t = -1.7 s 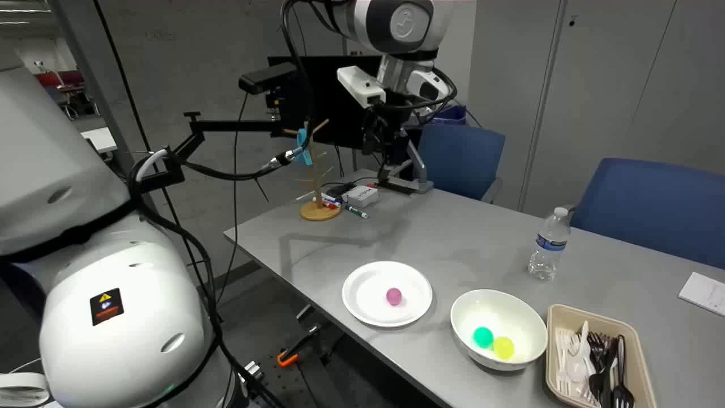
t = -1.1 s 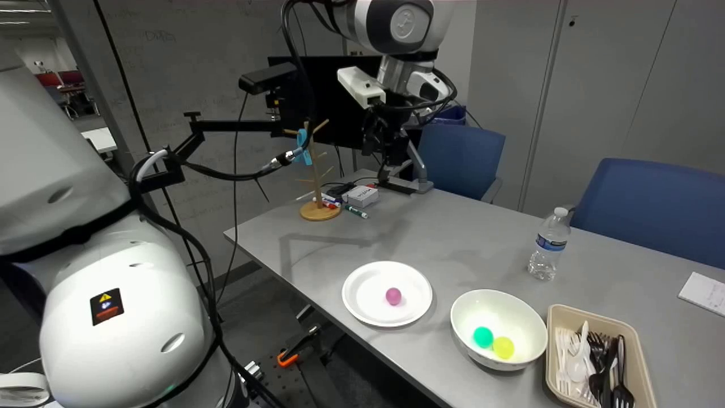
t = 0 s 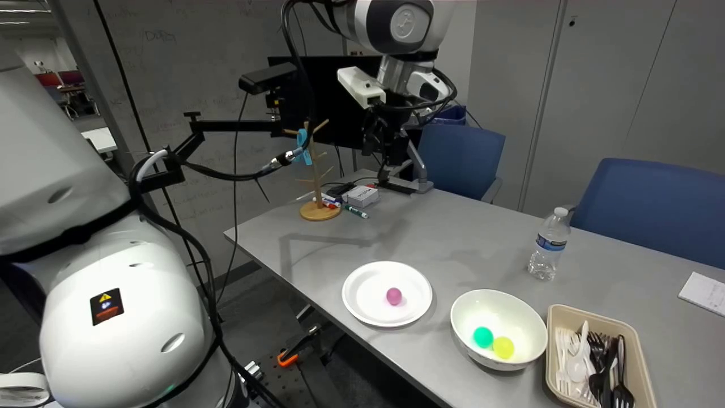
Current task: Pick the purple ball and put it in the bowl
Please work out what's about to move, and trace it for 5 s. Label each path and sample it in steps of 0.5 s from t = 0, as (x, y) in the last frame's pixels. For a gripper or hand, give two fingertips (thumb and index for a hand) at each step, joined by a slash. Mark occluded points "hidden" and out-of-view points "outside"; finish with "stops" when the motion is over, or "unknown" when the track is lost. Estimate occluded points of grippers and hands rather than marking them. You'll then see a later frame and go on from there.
human hand: outside (8, 292)/(15, 304) (6, 304)/(22, 313) (4, 316)/(30, 322) (5, 321)/(18, 331) (10, 321)/(5, 343) (16, 320)/(11, 341) outside outside outside outside
gripper: (383, 178)/(368, 157) (383, 179)/(368, 157) (411, 192)/(392, 173) (437, 219)/(415, 199) (441, 231)/(419, 210) (436, 246)/(416, 224) (433, 275)/(413, 252) (425, 287)/(405, 263) (419, 294)/(400, 270) (413, 302)/(395, 278) (408, 303)/(390, 279)

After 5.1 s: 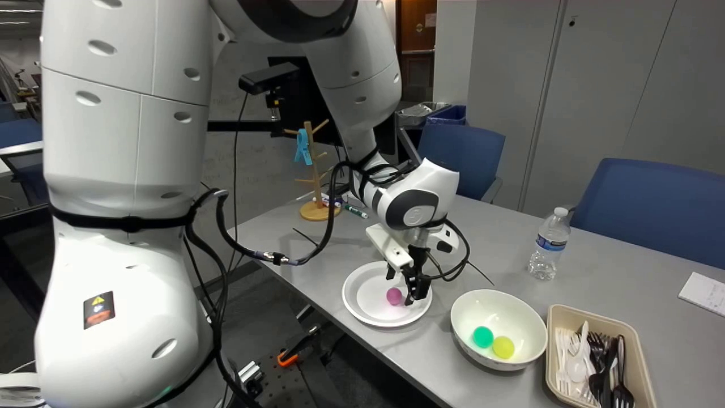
purple ball: (394, 296) (394, 296) (394, 296) (393, 294) (393, 277) (413, 254) (434, 249) (443, 251) (479, 261) (492, 281) (496, 303)
gripper: (408, 303)/(390, 280) (405, 307)/(387, 283) (398, 307)/(388, 293) (396, 304)/(388, 293) (396, 288)/(387, 278) (421, 265)/(410, 256) (443, 261)/(431, 252) (447, 263)/(436, 253) (488, 273)/(475, 261) (499, 295)/(487, 281) (505, 315)/(494, 300)

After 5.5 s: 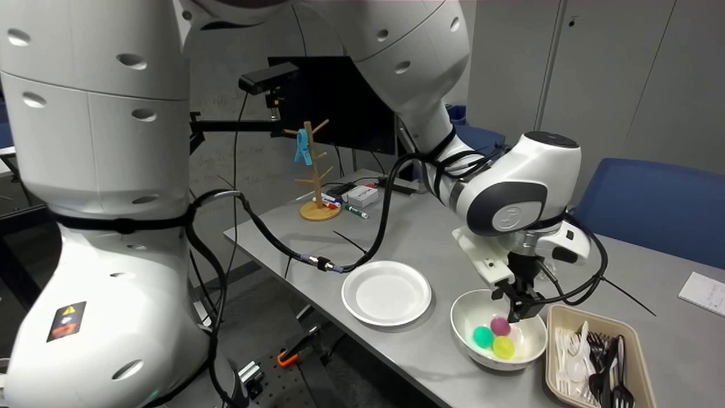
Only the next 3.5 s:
gripper: (512, 321)/(497, 301) (520, 325)/(495, 291) (517, 313)/(492, 281) (493, 294)/(467, 265) (476, 281)/(449, 255) (469, 267)/(442, 244) stops

